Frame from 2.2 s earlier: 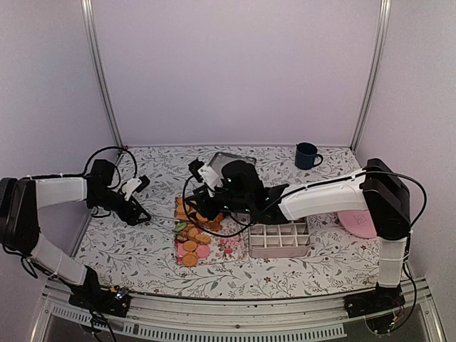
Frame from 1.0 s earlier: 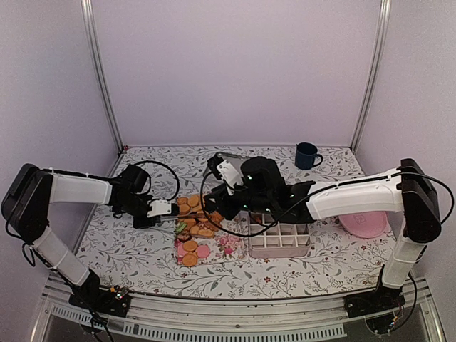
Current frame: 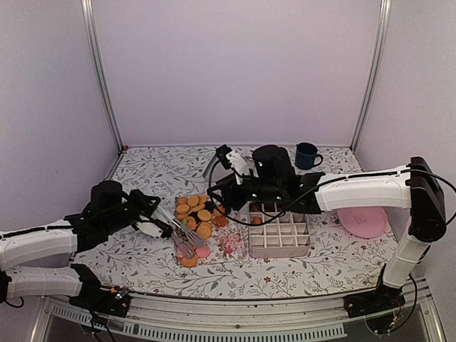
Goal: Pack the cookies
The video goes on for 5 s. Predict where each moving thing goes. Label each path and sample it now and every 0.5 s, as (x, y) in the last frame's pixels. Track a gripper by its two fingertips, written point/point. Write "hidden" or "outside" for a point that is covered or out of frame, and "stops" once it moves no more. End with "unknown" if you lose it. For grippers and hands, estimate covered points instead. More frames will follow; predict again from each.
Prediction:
white-handled metal tongs: (176, 230) (178, 218) (180, 212) (182, 212) (183, 208) (189, 191) (200, 160) (201, 138) (197, 136) (190, 142) (185, 146)
robot's left gripper: (159, 200)/(159, 201) (168, 173)/(169, 173) (171, 180)/(172, 180) (173, 180)/(174, 180) (175, 175)/(175, 175) (173, 171)/(179, 170) (158, 121)/(171, 149) (169, 149)/(170, 174) (170, 176)/(166, 188) (171, 185)/(165, 192) (168, 188)/(168, 188)
robot's right gripper: (208, 192)/(217, 185) (201, 191)/(206, 184) (198, 205)/(199, 197) (189, 215)/(190, 207) (187, 219)/(187, 213) (186, 205)/(186, 204) (204, 167)/(204, 167) (202, 141)/(202, 140) (193, 143)/(193, 142) (185, 149)/(185, 149) (177, 154)/(177, 153)

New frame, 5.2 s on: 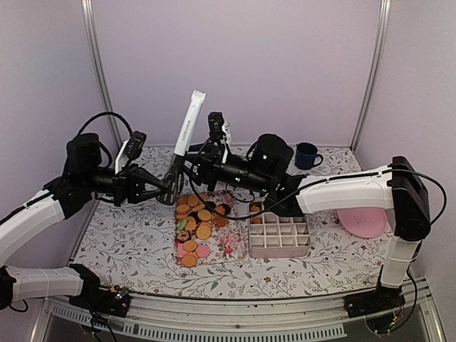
white-handled metal tongs: (182, 148) (183, 149) (187, 159) (189, 163) (190, 167) (191, 173) (190, 181) (191, 185) (193, 190) (196, 198) (194, 200)
robot's left gripper: (168, 188)/(168, 188) (168, 188)/(168, 188) (170, 196)/(170, 196) (171, 198)/(171, 198) (171, 202)/(171, 202) (171, 206)/(171, 206) (170, 199)/(170, 206) (154, 185)/(159, 197) (131, 184)/(141, 188) (129, 194)/(140, 199) (129, 193)/(141, 198)
robot's right gripper: (173, 159)/(179, 152) (211, 151)/(211, 134) (201, 157)/(200, 144) (191, 159)/(191, 147) (189, 161)/(188, 152) (189, 166)/(189, 159) (188, 168)/(188, 164) (193, 177)/(196, 172) (187, 181)/(192, 176) (186, 193)/(191, 187) (181, 200)/(186, 193)

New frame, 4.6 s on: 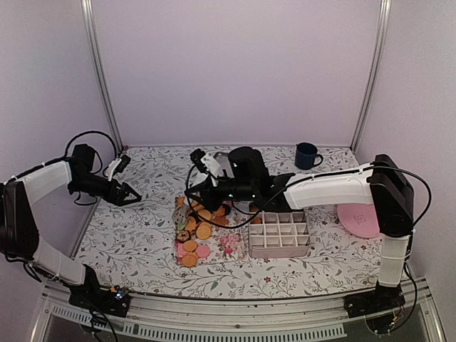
robot's right gripper: (185, 194)/(190, 188) (181, 200)/(186, 194) (180, 201)/(184, 194) (181, 199)/(184, 194) (189, 193)/(194, 187) (193, 198)/(201, 191) (193, 193)/(201, 186) (191, 185)/(200, 177) (188, 188)/(196, 181) (190, 193)/(198, 185) (196, 203)/(203, 196)

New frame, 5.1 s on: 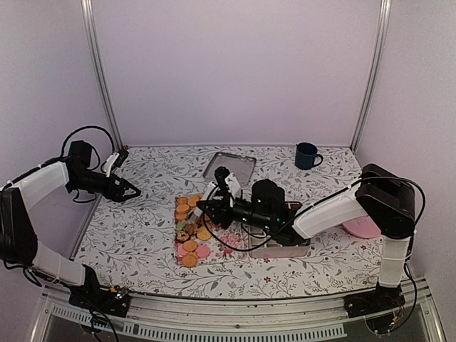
white-handled metal tongs: (202, 209) (204, 209) (203, 206) (201, 204) (230, 166) (267, 177) (281, 185) (284, 187) (284, 187) (283, 183) (254, 173)
orange cookie: (190, 229) (192, 229) (191, 229) (189, 230) (206, 195) (250, 203) (266, 214) (270, 217) stops
robot's right gripper: (197, 205)/(204, 198) (201, 206)/(207, 200) (199, 201)/(204, 196) (199, 199)/(203, 194) (227, 161)/(232, 157) (274, 160)/(280, 157) (277, 178)/(282, 175) (279, 177)/(284, 174) (279, 178)/(285, 174) (278, 176)/(287, 170) (254, 166)/(262, 160)

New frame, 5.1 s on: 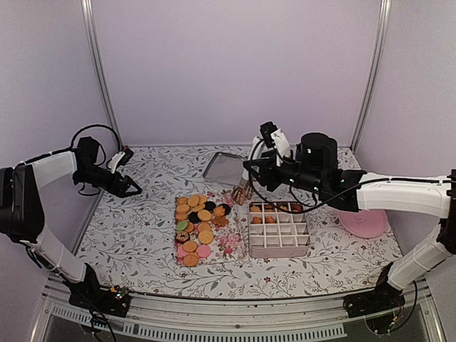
white-handled metal tongs: (249, 171) (194, 187) (193, 188) (187, 190) (182, 191) (176, 177) (177, 167) (176, 161) (177, 158) (182, 170) (183, 173)
robot's left gripper: (130, 186)/(141, 191) (126, 188)/(138, 195) (125, 189)/(137, 196) (127, 189)/(138, 196) (147, 186)/(155, 194) (162, 185)/(161, 192) (162, 188)/(160, 192) (164, 193)/(163, 196) (166, 196)/(166, 197) (164, 205)/(164, 205) (163, 207)/(163, 207)
robot's right gripper: (244, 165)/(252, 159) (189, 178)/(197, 170) (186, 183)/(194, 176) (180, 179)/(187, 173) (176, 182)/(183, 176) (173, 165)/(179, 160) (176, 155)/(181, 151) (175, 149)/(179, 146) (176, 144)/(180, 140) (193, 164)/(193, 157) (195, 162)/(197, 155)

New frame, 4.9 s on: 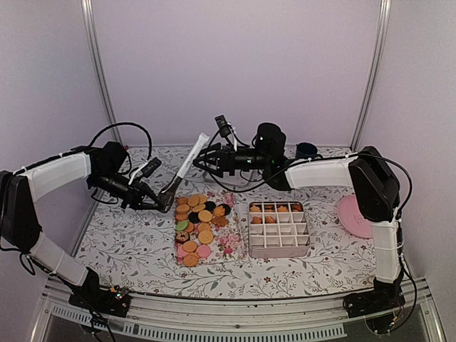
white-handled metal tongs: (183, 173) (183, 172) (183, 172) (182, 173) (184, 176) (186, 182) (187, 182) (187, 182) (187, 183) (195, 191) (191, 186)
robot's left gripper: (163, 207)/(163, 207) (163, 206)/(163, 206) (163, 205)/(163, 205) (163, 206)/(163, 206) (164, 210)/(164, 210) (163, 214)/(163, 214) (163, 212)/(163, 212) (164, 211)/(164, 211) (163, 207)/(164, 211) (145, 193)/(151, 205) (143, 194)/(149, 204)
robot's right gripper: (195, 162)/(196, 156) (200, 158)/(202, 152) (195, 154)/(195, 147) (190, 161)/(188, 156) (189, 166)/(187, 162) (190, 174)/(189, 171) (193, 174)/(191, 170) (191, 173)/(191, 168) (189, 174)/(190, 171) (192, 180)/(195, 175) (187, 181)/(191, 175)

